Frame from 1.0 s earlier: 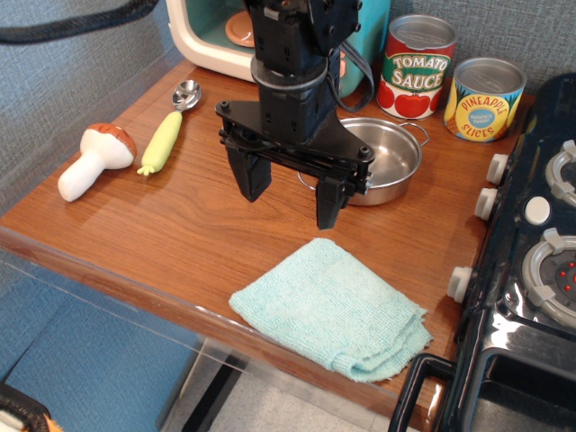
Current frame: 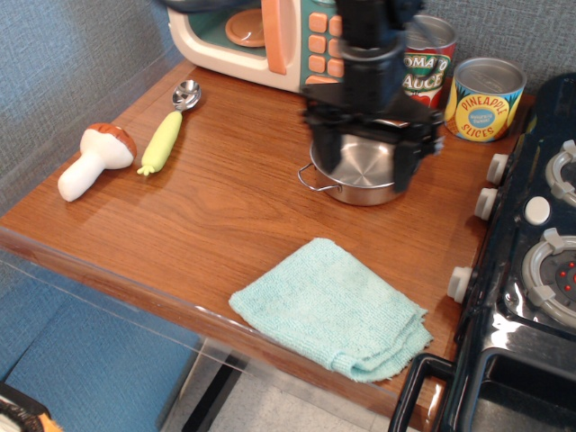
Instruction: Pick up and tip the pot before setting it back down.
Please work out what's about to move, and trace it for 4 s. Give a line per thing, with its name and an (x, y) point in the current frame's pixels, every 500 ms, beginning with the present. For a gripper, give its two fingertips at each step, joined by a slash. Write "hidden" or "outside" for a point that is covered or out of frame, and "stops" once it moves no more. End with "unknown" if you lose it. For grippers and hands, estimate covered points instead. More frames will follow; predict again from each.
small steel pot: (364, 162) (364, 162) (364, 162) (364, 152) (284, 144) (163, 195) (136, 206) (143, 211) (150, 217)
black robot gripper: (329, 172)/(400, 191) (367, 182)/(431, 197) (389, 183)/(420, 202) (402, 156)/(416, 165) (326, 143)/(337, 150) (205, 194)/(216, 201) (172, 199)/(192, 208) (174, 193)/(213, 207) (176, 186)/(234, 205)

